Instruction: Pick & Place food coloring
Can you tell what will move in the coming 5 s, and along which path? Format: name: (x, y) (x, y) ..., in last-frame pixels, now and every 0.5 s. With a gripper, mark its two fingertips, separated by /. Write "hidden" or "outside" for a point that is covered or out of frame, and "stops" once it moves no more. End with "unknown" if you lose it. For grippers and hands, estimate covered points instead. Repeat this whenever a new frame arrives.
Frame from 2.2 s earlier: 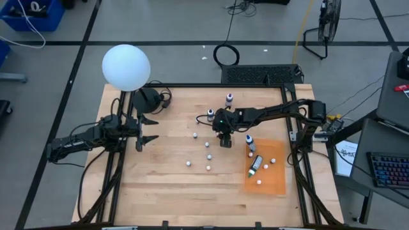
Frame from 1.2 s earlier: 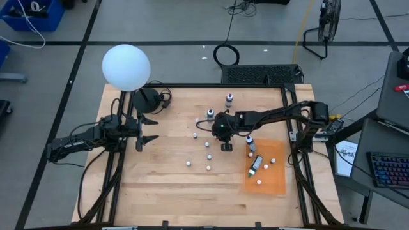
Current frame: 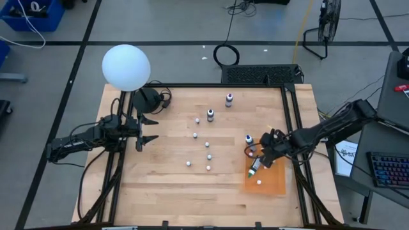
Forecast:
robot's right gripper: (261, 149)/(261, 148) (257, 150)/(258, 147) (256, 153)/(259, 148) (246, 137)/(247, 131) (236, 92)/(240, 86) (227, 97)/(232, 91) (224, 98)/(228, 92) (226, 98)/(231, 93) stops

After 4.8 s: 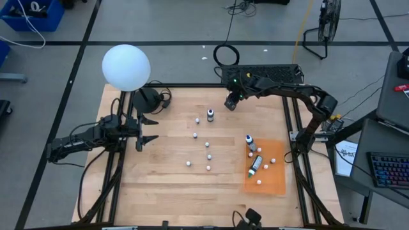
purple food coloring bottle: (229, 100) (232, 106) (249, 123) (266, 136) (268, 141) (270, 145) (264, 151) stops
small white-capped vial: (259, 150) (259, 150) (259, 150) (259, 150) (259, 150) (259, 150) (254, 156) (252, 160) stops
robot's right gripper: (228, 98)/(230, 95) (225, 103)/(226, 100) (251, 122)/(253, 118) (266, 136)/(268, 132) (268, 142)/(270, 139) (265, 147)/(269, 141) (263, 147)/(267, 141) (259, 147)/(260, 139) (269, 129)/(270, 121) (258, 137)/(260, 129) (258, 127)/(260, 120)

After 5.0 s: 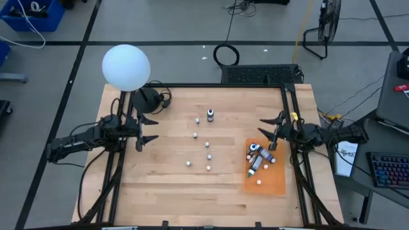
robot's left gripper: (160, 123)/(160, 136) (159, 122)/(159, 134) (158, 120)/(158, 132) (159, 121)/(159, 132) (149, 105)/(156, 111) (169, 106)/(175, 114) (205, 107)/(208, 118) (209, 109)/(213, 119) (211, 107)/(215, 117) (210, 108)/(213, 115) (211, 110)/(213, 114)
robot's right gripper: (258, 127)/(260, 120) (262, 114)/(266, 108) stops

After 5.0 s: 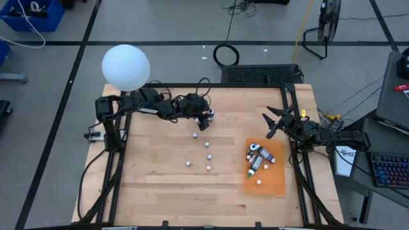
dark food coloring bottle: (210, 115) (219, 136) (229, 149) (238, 156) (247, 163) stops
small white-capped vial: (259, 182) (259, 182) (259, 182) (259, 182) (259, 182) (254, 183) (250, 183) stops
robot's left gripper: (211, 110)/(213, 114) (218, 120)/(219, 125) (235, 156)/(233, 162) (253, 163)/(251, 169) (253, 163)/(251, 168) (248, 158)/(247, 163) (246, 156)/(245, 163) (247, 149)/(245, 163) (207, 116)/(210, 127) (194, 112)/(199, 121) (194, 115)/(198, 123)

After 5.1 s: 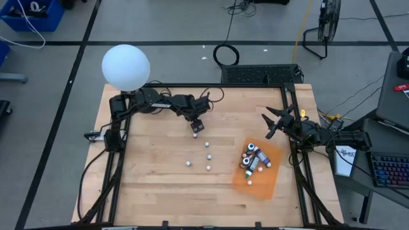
robot's left gripper: (194, 115)/(198, 123) (195, 116)/(198, 120) (196, 116)/(197, 119) (196, 117)/(197, 120) (216, 130)/(216, 133) (232, 161)/(231, 166) (239, 161)/(238, 164) (243, 171)/(242, 174) (242, 174)/(241, 177) (237, 170)/(236, 173) (239, 169)/(237, 176)

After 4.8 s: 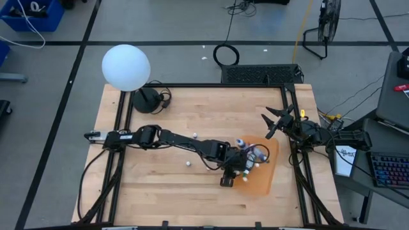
green food coloring bottle: (249, 165) (247, 168) (242, 170) stops
small white-capped vial: (245, 180) (241, 183) (234, 183) stops
small white-capped vial: (257, 165) (256, 167) (252, 171) stops
small white-capped vial: (267, 161) (258, 164) (255, 168) stops
robot's left gripper: (237, 169)/(236, 176) (238, 170)/(237, 176) (240, 168)/(239, 174) (209, 153)/(209, 160) (195, 154)/(195, 167) (187, 153)/(189, 166) (187, 154)/(190, 165) (189, 157)/(191, 168) stops

